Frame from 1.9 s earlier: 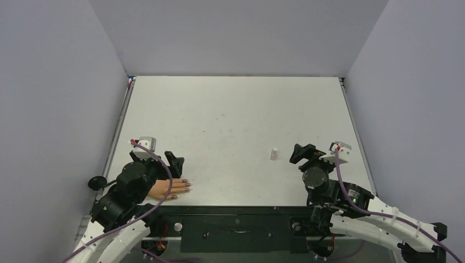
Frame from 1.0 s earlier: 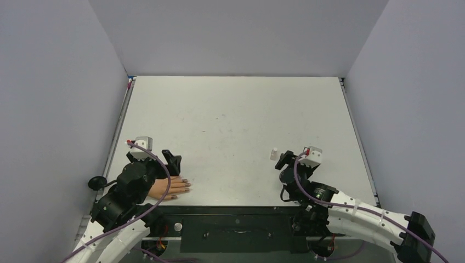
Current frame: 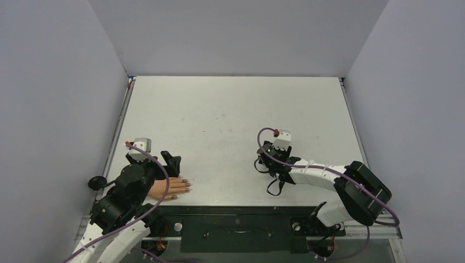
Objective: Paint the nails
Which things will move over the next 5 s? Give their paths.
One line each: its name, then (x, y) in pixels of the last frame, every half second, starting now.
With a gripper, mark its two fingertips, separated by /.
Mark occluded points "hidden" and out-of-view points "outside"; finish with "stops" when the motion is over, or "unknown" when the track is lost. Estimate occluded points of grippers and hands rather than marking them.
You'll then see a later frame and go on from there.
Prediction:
nail polish bottle with white cap: hidden hidden hidden hidden hidden (227, 163) (229, 168) (229, 172) stops
robot's left gripper: (156, 156)/(179, 156) (156, 156)/(179, 156) (156, 156)/(179, 156) (156, 156)/(180, 156) (166, 156)/(188, 161) (193, 152)/(206, 171) (209, 160)/(211, 179) (218, 164)/(218, 177) (224, 165)/(224, 176) (227, 170)/(226, 178) (229, 170)/(228, 177)
robot's right gripper: (266, 155)/(278, 158) (266, 155)/(276, 157) (270, 155)/(277, 157) (271, 155)/(276, 156) (258, 143)/(262, 142) (227, 163)/(230, 159) (230, 178)/(231, 173) stops

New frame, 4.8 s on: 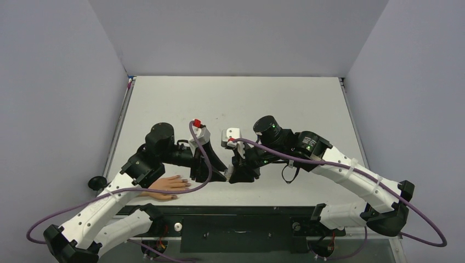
nail polish bottle with white cap: (230, 173) (230, 171) (230, 166) (228, 159) (226, 158) (226, 158) (224, 157) stops
robot's left gripper: (228, 170)/(227, 178) (230, 172)/(229, 176) (229, 167)/(229, 171) (227, 159)/(227, 164) (226, 158)/(225, 164) stops
robot's right gripper: (230, 181)/(230, 175) (230, 180)/(230, 175) (229, 182)/(231, 162) (234, 177)/(238, 155) (231, 176)/(231, 162) (228, 173)/(229, 161) (225, 166)/(225, 160) stops

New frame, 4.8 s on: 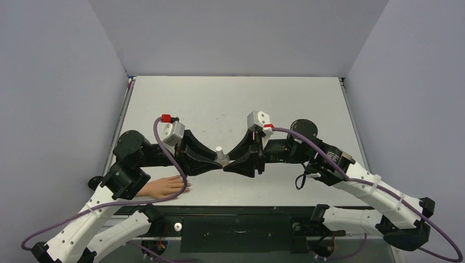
nail polish bottle with white cap: (222, 158) (220, 157) (220, 155) (220, 156) (221, 161) (225, 162) (224, 162) (223, 163) (223, 159) (223, 144) (222, 138)
robot's left gripper: (223, 159)/(222, 164) (222, 158)/(222, 164) (222, 157)/(222, 162) (222, 157)/(222, 162) (218, 153)/(219, 171) (222, 154)/(221, 166) (223, 153)/(223, 162) (226, 156)/(225, 163) (226, 158)/(226, 162) (226, 138)/(227, 141) (222, 133)/(228, 143)
robot's right gripper: (223, 168)/(223, 158) (222, 165)/(222, 158) (222, 165)/(222, 157) (222, 163)/(222, 157) (225, 168)/(226, 161) (227, 169)/(228, 162) (227, 169)/(227, 163) (226, 169)/(226, 163) (225, 169)/(225, 163) (224, 149)/(227, 144) (223, 145)/(226, 141)

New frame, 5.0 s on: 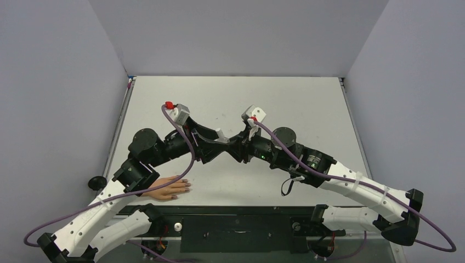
nail polish bottle with white cap: (222, 138) (224, 141) (227, 154) (225, 158) (224, 157) (225, 152) (225, 144) (225, 142) (228, 144) (233, 154) (233, 160)
robot's left gripper: (222, 134)/(229, 144) (219, 140)/(225, 154) (221, 150)/(220, 162) (226, 147)/(224, 159) (225, 152)/(225, 156) (227, 150)/(227, 153) (226, 136)/(228, 138) (224, 132)/(229, 141) (219, 135)/(224, 150) (225, 144)/(225, 160) (234, 146)/(233, 156)
robot's right gripper: (223, 145)/(226, 141) (225, 148)/(228, 143) (227, 160)/(228, 154) (225, 165)/(225, 159) (224, 168)/(224, 162) (225, 164)/(226, 158) (225, 151)/(229, 146) (226, 149)/(230, 144) (230, 150)/(233, 145) (235, 160)/(236, 154) (235, 166)/(236, 159)

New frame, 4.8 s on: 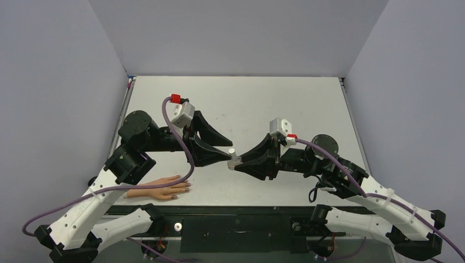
nail polish bottle with white cap: (233, 160) (232, 160) (231, 159) (233, 147) (234, 139) (234, 143) (234, 149) (234, 152) (234, 153) (234, 144) (234, 135)
robot's left gripper: (232, 144)/(231, 155) (235, 149)/(234, 158) (235, 152)/(234, 156) (235, 138)/(235, 142) (234, 130)/(235, 133) (230, 131)/(236, 146) (229, 141)/(230, 155) (233, 145)/(231, 155) (237, 146)/(236, 151) (237, 139)/(237, 143) (238, 125)/(239, 128)
robot's right gripper: (235, 165)/(236, 159) (235, 166)/(235, 159) (233, 165)/(233, 159) (235, 151)/(237, 146) (236, 144)/(239, 139) (237, 143)/(240, 138) (238, 154)/(239, 148) (238, 157)/(239, 151) (237, 158)/(238, 151) (238, 151)/(239, 145) (236, 137)/(239, 132)

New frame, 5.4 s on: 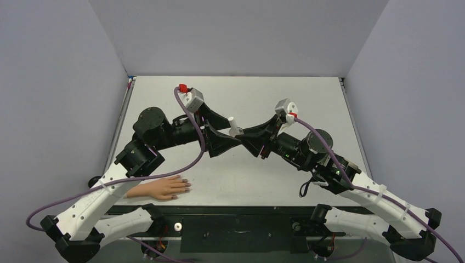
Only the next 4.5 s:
nail polish bottle with white cap: (235, 128) (236, 144) (235, 149) (235, 151) (235, 152) (234, 154) (235, 156) (236, 158) (235, 163) (234, 166)
robot's left gripper: (234, 124)/(241, 140) (226, 139)/(227, 156) (234, 148)/(233, 157) (234, 150)/(233, 156) (234, 154)/(233, 159) (234, 156)/(233, 161) (233, 158)/(233, 162) (233, 157)/(233, 162) (232, 150)/(231, 161) (234, 153)/(232, 163)
robot's right gripper: (236, 135)/(239, 131) (239, 149)/(240, 143) (238, 155)/(239, 149) (237, 155)/(238, 149) (236, 159)/(237, 152) (235, 161)/(236, 155) (233, 165)/(233, 158) (232, 165)/(233, 159) (233, 173)/(233, 167) (233, 172)/(233, 166)

